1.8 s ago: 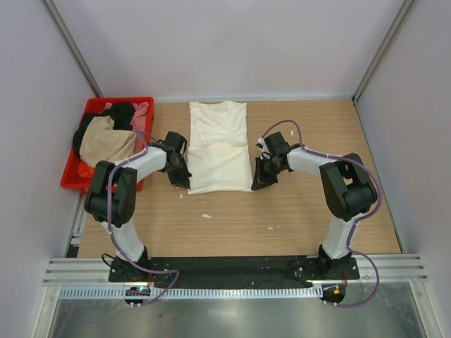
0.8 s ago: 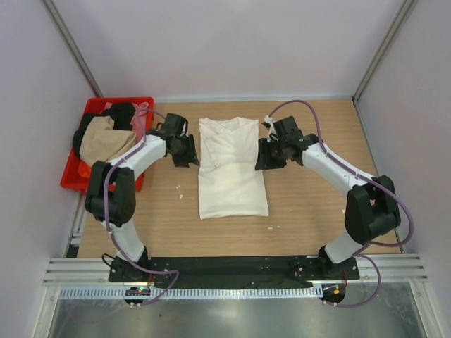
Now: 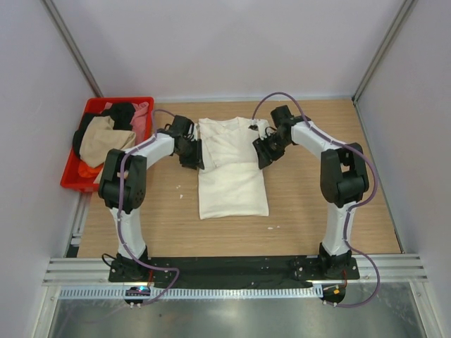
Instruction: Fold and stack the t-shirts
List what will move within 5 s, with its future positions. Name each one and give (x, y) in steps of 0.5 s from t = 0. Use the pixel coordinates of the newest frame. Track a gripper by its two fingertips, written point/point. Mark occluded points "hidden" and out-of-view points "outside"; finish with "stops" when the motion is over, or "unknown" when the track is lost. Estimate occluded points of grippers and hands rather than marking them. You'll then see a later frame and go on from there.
robot's left gripper: (198, 168)/(204, 168) (202, 167)/(202, 167) (201, 167)/(201, 167) (200, 163)/(200, 163) (199, 161)/(199, 161) (201, 153)/(201, 153) (197, 155)/(199, 154) (202, 159)/(208, 156) (207, 201)/(213, 199) (203, 201)/(211, 199) (207, 208)/(213, 206)
robot's right gripper: (260, 168)/(265, 164) (259, 166)/(261, 165) (262, 165)/(262, 165) (263, 165)/(263, 165) (264, 165)/(264, 165) (265, 159)/(265, 159) (265, 158)/(270, 156) (257, 168)/(259, 168) (253, 203)/(255, 203) (254, 203)/(255, 203) (244, 206)/(245, 206)

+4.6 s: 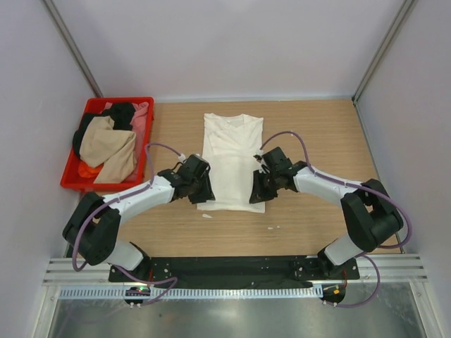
cream t-shirt: (232, 163) (232, 163) (231, 163) (231, 163) (231, 163) (231, 164) (229, 167) (228, 168) (228, 169) (229, 173) (230, 165)
robot's left gripper: (207, 200)/(214, 198) (206, 208)/(212, 206) (197, 201)/(209, 196) (188, 210)/(199, 205) (195, 207)/(198, 205) (196, 207)/(196, 207) (198, 214)/(198, 214) (198, 214)/(198, 214) (198, 214)/(198, 214) (197, 214)/(197, 214) (196, 194)/(196, 194)
robot's right gripper: (250, 202)/(252, 202) (244, 206)/(245, 206) (250, 197)/(258, 198) (258, 206)/(268, 211) (259, 208)/(265, 212) (263, 211)/(263, 211) (262, 212)/(267, 214) (261, 213)/(268, 216) (264, 214)/(264, 214) (263, 217)/(263, 217) (264, 199)/(264, 199)

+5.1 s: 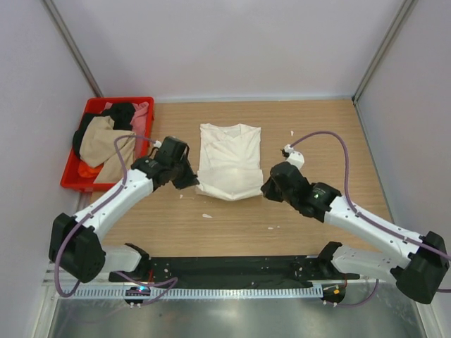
cream t-shirt: (230, 162) (233, 151) (231, 147) (229, 141) (229, 141) (229, 141) (230, 144) (230, 149) (229, 159) (229, 159) (225, 154)
robot's left gripper: (197, 182)/(197, 182) (203, 135)/(203, 135) (200, 124)/(200, 124) (206, 115)/(206, 114) (193, 124)/(202, 118) (187, 145)/(197, 140) (197, 154)/(201, 152) (198, 159)/(198, 159) (184, 167)/(192, 164) (207, 138)/(213, 134) (207, 130)/(212, 125)
robot's right gripper: (264, 188)/(264, 188) (271, 138)/(271, 138) (262, 121)/(262, 121) (261, 116)/(261, 116) (262, 117)/(270, 120) (256, 145)/(264, 147) (250, 163)/(257, 165) (255, 173)/(256, 173) (260, 185)/(266, 187) (253, 145)/(256, 145) (254, 139)/(256, 139)

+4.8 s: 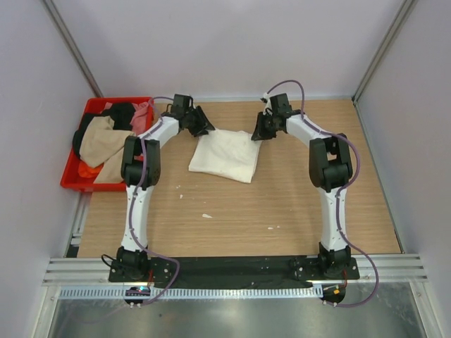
cream t-shirt: (225, 155) (225, 152) (224, 151) (225, 152) (226, 157) (226, 159) (235, 155) (248, 149) (263, 143) (295, 133) (317, 125)
robot's left gripper: (208, 133)/(214, 129) (209, 126)/(215, 119) (188, 147)/(198, 141) (192, 160)/(193, 160) (190, 172)/(196, 169) (193, 149)/(202, 145) (197, 143)/(199, 143) (196, 144)/(203, 139) (182, 144)/(192, 137) (199, 159)/(210, 155) (200, 156)/(211, 153)
robot's right gripper: (253, 139)/(254, 139) (253, 130)/(258, 130) (250, 149)/(261, 153) (249, 161)/(258, 164) (249, 169)/(257, 171) (251, 172)/(260, 174) (251, 150)/(260, 152) (258, 140)/(258, 140) (290, 133)/(290, 133) (328, 124)/(328, 124) (341, 110)/(341, 110)

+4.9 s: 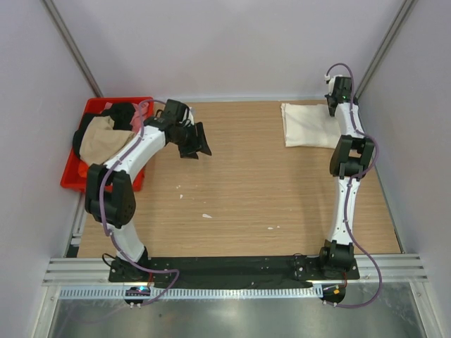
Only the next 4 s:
robot's left gripper: (200, 157)/(211, 153) (200, 156)/(211, 152) (199, 151)/(211, 147) (198, 145)/(210, 142) (198, 147)/(210, 144) (196, 144)/(208, 140) (176, 129)/(195, 126) (159, 153)/(182, 150) (150, 155)/(174, 153)
robot's right gripper: (338, 112)/(339, 112) (344, 103)/(345, 103) (340, 105)/(354, 103) (334, 112)/(334, 112) (327, 128)/(327, 128) (328, 129)/(328, 129) (292, 124)/(313, 128) (293, 149)/(316, 157) (293, 149)/(314, 157)

